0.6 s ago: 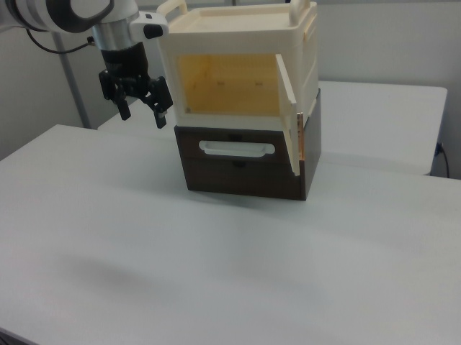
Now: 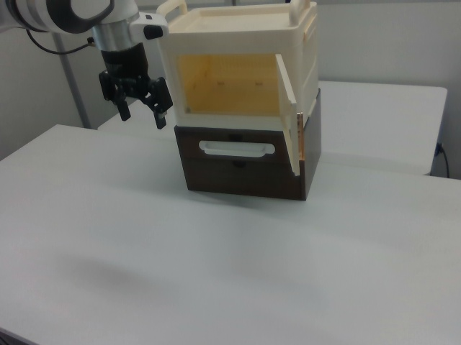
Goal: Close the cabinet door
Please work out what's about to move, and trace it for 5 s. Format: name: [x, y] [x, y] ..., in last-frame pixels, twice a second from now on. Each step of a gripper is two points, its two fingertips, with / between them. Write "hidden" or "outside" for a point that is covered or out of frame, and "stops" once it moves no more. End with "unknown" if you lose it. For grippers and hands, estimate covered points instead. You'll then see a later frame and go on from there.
cream cabinet door with copper handle: [289, 111] [289, 111] [289, 111] [289, 111] [289, 111] [289, 111] [289, 111] [276, 110] [258, 109] [240, 108] [232, 103]
gripper: [162, 127]/[130, 120] [163, 127]/[130, 120] [178, 123]/[143, 118] [210, 110]/[202, 106] [271, 75]/[271, 75] [313, 80]/[313, 80] [326, 103]/[326, 102] [320, 111]/[319, 111] [293, 109]/[293, 109] [260, 104]/[260, 104] [249, 91]/[249, 91]

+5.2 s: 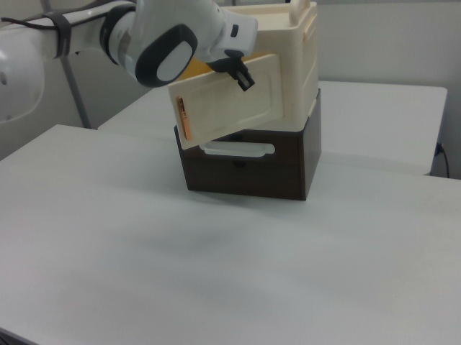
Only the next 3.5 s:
cream cabinet door with copper handle: [228, 101] [229, 95] [230, 90] [231, 86] stops
gripper: [250, 84]/[250, 84] [253, 76]/[253, 75] [254, 69]/[254, 68] [249, 78]/[249, 77] [233, 115]/[229, 113] [208, 133]/[183, 122] [169, 123]/[137, 111] [170, 123]/[138, 113]

